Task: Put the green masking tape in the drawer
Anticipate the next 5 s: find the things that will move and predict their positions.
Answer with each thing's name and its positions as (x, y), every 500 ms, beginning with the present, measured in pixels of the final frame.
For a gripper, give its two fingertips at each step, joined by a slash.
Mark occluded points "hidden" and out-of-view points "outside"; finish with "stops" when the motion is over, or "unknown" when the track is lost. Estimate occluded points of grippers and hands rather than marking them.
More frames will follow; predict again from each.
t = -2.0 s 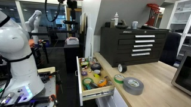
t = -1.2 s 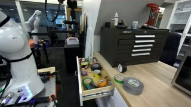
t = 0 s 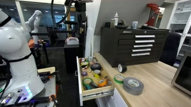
gripper: (84, 28)/(81, 28) (90, 39)/(86, 37) (90, 41)/(86, 39) (89, 49)/(85, 46) (90, 64)/(84, 58) (98, 71)/(90, 66) (99, 73)/(92, 68) (99, 74)/(92, 69) (99, 73)/(92, 68) (103, 71)/(95, 67) (108, 73)/(99, 69)

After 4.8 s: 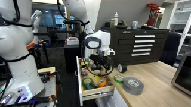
gripper: (106, 73)/(98, 69) (109, 73)/(101, 70) (112, 73)/(103, 70) (116, 72)/(107, 70) (122, 72)/(112, 70) (124, 74)/(113, 72) (122, 76)/(111, 73) (118, 77)/(108, 74) (116, 80)/(107, 75) (115, 77)/(106, 74) (114, 75)/(105, 72)

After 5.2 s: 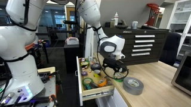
green masking tape roll: (119, 78) (119, 78) (119, 78) (119, 78) (119, 78) (118, 78) (118, 78) (115, 71) (109, 64) (102, 59) (94, 66)
gripper: (114, 74)/(105, 71) (116, 73)/(107, 70) (120, 75)/(111, 71) (121, 78)/(111, 75) (120, 80)/(111, 76) (117, 79)/(113, 77) (115, 78)/(114, 77) (111, 71)/(111, 71) (106, 60)/(105, 60) (99, 58)/(98, 57) (89, 64)/(88, 64)

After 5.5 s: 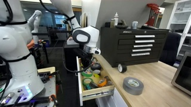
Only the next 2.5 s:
green masking tape roll: (87, 73) (87, 77) (88, 81) (88, 84) (88, 85) (87, 86)
gripper: (85, 71)/(84, 70) (85, 76)/(84, 76) (85, 80)/(85, 79) (86, 81)/(85, 80) (90, 80)/(86, 76) (95, 75)/(89, 71)

